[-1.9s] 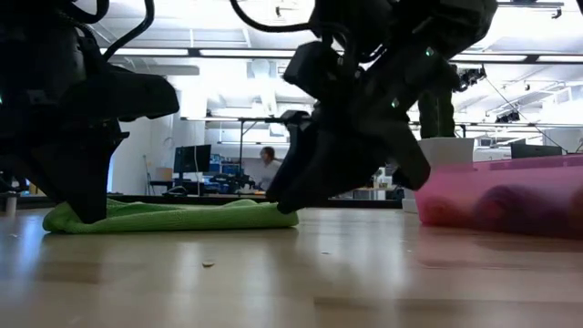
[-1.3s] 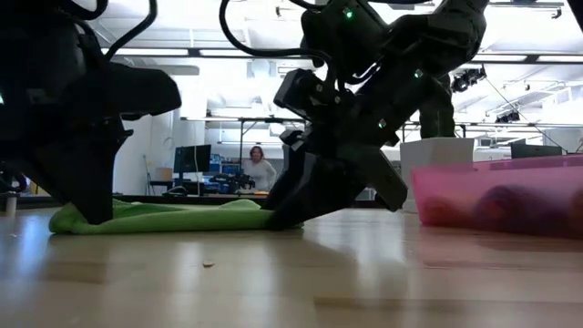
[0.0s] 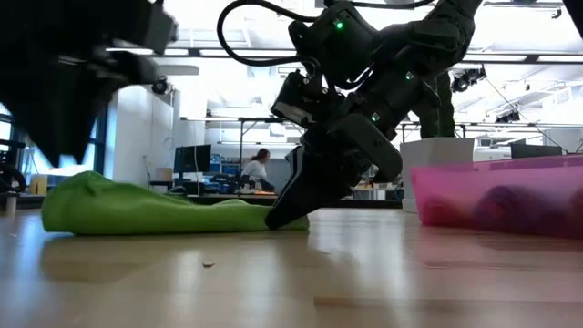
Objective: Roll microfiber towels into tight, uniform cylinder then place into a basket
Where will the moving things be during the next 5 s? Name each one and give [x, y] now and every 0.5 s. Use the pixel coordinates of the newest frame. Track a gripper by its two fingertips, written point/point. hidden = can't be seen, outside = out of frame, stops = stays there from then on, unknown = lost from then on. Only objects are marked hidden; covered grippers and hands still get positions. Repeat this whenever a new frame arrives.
robot's left gripper: [87, 140]/[69, 141] [72, 112]/[45, 105] [117, 170]/[78, 177] [93, 189]/[54, 202] [125, 140]/[77, 136] [125, 176]/[82, 184] [111, 207]/[79, 218] [102, 182]/[101, 181] [64, 181]/[64, 180] [57, 219]/[58, 218] [45, 221]/[46, 220]
robot's right gripper: [284, 245]/[284, 245] [283, 245]/[283, 245] [284, 245]/[284, 245] [284, 245]/[284, 245] [283, 245]/[283, 244] [283, 244]/[282, 244] [282, 244]/[282, 244] [277, 233]/[277, 233] [272, 214]/[272, 215] [265, 210]/[265, 210] [275, 187]/[263, 181]

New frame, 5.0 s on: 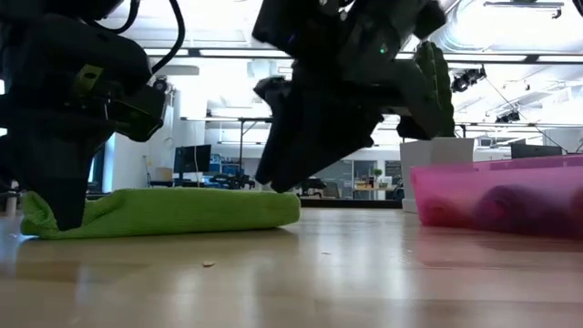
robot's left gripper: [45, 221]/[46, 220] [48, 219]/[49, 219] [49, 219]/[50, 218] [50, 219]/[51, 218] [52, 219]/[53, 218] [59, 215]/[59, 214] [61, 213]/[62, 212] [61, 213]/[62, 212] [61, 213]/[62, 212] [62, 212]/[63, 211] [70, 190]/[73, 183]
robot's right gripper: [275, 187]/[263, 181] [268, 213]/[261, 206] [271, 227]/[259, 215] [260, 227]/[248, 216] [284, 202]/[268, 193] [293, 202]/[272, 190] [293, 228]/[273, 212] [281, 228]/[264, 208] [263, 216]/[252, 195] [261, 233]/[249, 214] [266, 239]/[265, 238]

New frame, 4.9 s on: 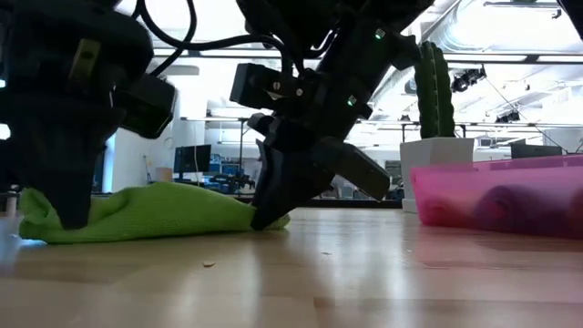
green microfiber towel: [155, 212] [157, 206] [162, 202] [174, 210] [184, 215] [180, 222] [167, 222] [159, 223] [159, 223] [157, 225] [146, 231]
robot's left gripper: [69, 203]/[71, 199] [31, 116]/[21, 90] [151, 83]/[143, 63] [125, 165]/[97, 153] [117, 206]/[87, 209] [71, 227]/[55, 228] [37, 231]/[32, 231] [37, 231]/[33, 231] [41, 230]/[37, 230] [46, 229]/[42, 230] [35, 220]/[29, 219]
robot's right gripper: [265, 239]/[263, 236] [280, 250]/[280, 250] [293, 231]/[293, 231] [289, 227]/[289, 227] [286, 226]/[286, 226] [310, 199]/[305, 205] [362, 176]/[344, 178] [338, 129]/[329, 129] [323, 196]/[288, 183] [303, 234]/[274, 215] [294, 236]/[282, 228]

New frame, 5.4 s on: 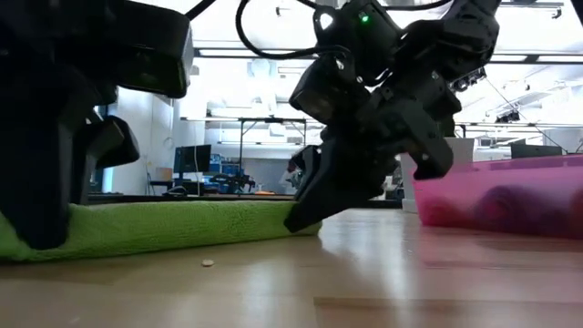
green microfiber towel: [148, 229] [182, 217] [194, 215] [205, 213] [217, 210] [206, 212] [202, 213] [200, 215] [197, 217] [195, 221] [182, 224]
robot's left gripper: [27, 221]/[16, 218] outside [138, 98]/[119, 82] [142, 169]/[128, 178] [154, 184]/[143, 195] [106, 224]/[84, 227] [90, 228]/[73, 229] [80, 229]/[65, 230] [78, 229]/[63, 230] [90, 229]/[78, 228] [62, 227]/[47, 217]
robot's right gripper: [295, 237]/[294, 236] [311, 219]/[311, 219] [319, 223]/[319, 224] [307, 214]/[307, 216] [309, 217]/[310, 218] [311, 177]/[313, 191] [327, 90]/[315, 99] [349, 120]/[324, 127] [326, 209]/[305, 200] [336, 222]/[313, 211] [335, 257]/[326, 251]

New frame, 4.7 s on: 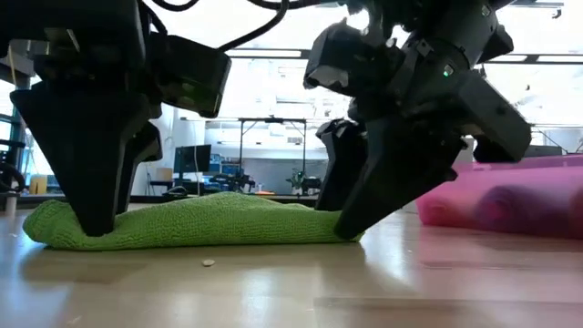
green microfiber towel: [194, 222] [174, 226] [194, 211] [208, 209] [224, 214] [205, 218] [187, 220] [186, 220] [180, 221] [172, 222] [175, 218]
robot's left gripper: [90, 228]/[78, 225] [67, 205]/[49, 190] [123, 108]/[104, 93] [111, 141]/[79, 144] [158, 174]/[142, 183] [80, 235]/[56, 238] [70, 238]/[54, 236] [78, 237]/[65, 235] [79, 237]/[67, 235] stops
robot's right gripper: [339, 233]/[318, 222] [336, 258]/[335, 257] [339, 231]/[339, 231] [344, 222]/[344, 223] [344, 221]/[344, 222] [336, 202]/[333, 217] [367, 74]/[341, 82] [369, 195]/[345, 182] [343, 222]/[319, 200] [326, 213]/[305, 192] [317, 240]/[301, 220]

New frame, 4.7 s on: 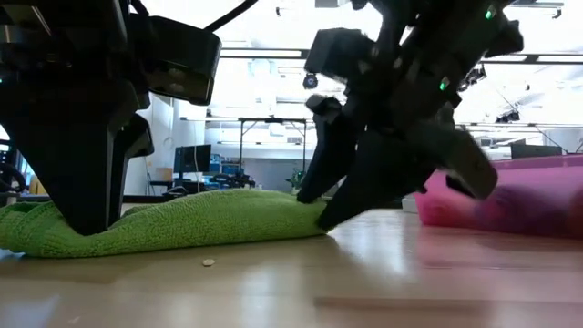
green microfiber towel: [169, 222] [178, 214] [186, 207] [195, 199] [210, 206] [226, 213] [230, 216] [219, 215] stops
robot's left gripper: [83, 236]/[70, 235] [89, 224]/[76, 220] [29, 192]/[3, 177] [121, 98]/[94, 83] [165, 146]/[150, 153] [181, 140]/[172, 150] [127, 214]/[112, 222] [98, 227]/[83, 232] stops
robot's right gripper: [318, 220]/[301, 200] [316, 239]/[308, 229] [329, 253]/[329, 252] [350, 223]/[350, 223] [356, 214]/[356, 215] [358, 217]/[358, 217] [350, 220]/[350, 224] [327, 130]/[315, 139] [354, 145]/[331, 141] [335, 212]/[317, 197] [365, 165]/[337, 163]

